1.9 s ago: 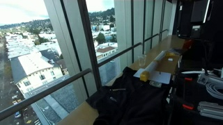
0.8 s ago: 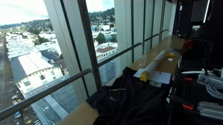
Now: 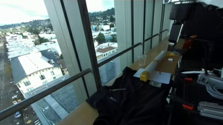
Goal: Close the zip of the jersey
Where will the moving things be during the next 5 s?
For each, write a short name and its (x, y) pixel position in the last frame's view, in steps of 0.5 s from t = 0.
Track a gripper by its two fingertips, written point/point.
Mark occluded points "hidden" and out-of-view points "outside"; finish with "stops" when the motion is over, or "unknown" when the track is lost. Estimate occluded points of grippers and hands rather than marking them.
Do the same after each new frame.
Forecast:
gripper: (173, 45)/(170, 51) (160, 57)/(157, 63) (153, 65)/(151, 70) (145, 72)/(144, 79) (142, 78)/(140, 84) (142, 81)/(140, 88) (144, 83)/(142, 90) (143, 82)/(142, 90) (143, 83)/(141, 90) (143, 85)/(142, 90) (143, 86)/(142, 88)

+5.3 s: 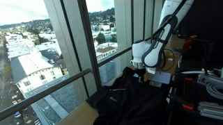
small zipper pull: (141, 86) (139, 87) (138, 89) (136, 92) (134, 97) (131, 102) (127, 110) (122, 119) hidden hidden hidden
gripper: (142, 86)/(142, 86) (141, 86)/(141, 86) (140, 88)/(140, 88) (137, 91)/(137, 92) (134, 96)/(134, 96) (132, 102)/(132, 102) (127, 107)/(127, 108) (123, 118)/(123, 118) (118, 124)/(118, 124) outside outside

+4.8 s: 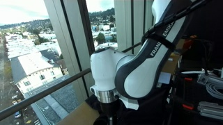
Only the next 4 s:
small zipper pull: hidden hidden (116, 124) (117, 119) stops
gripper: outside outside (119, 122)/(119, 122) (121, 117)/(121, 120) (122, 105)/(121, 115) (130, 79)/(129, 88) (140, 62)/(137, 68) (143, 53)/(141, 57) (144, 53)/(141, 57)

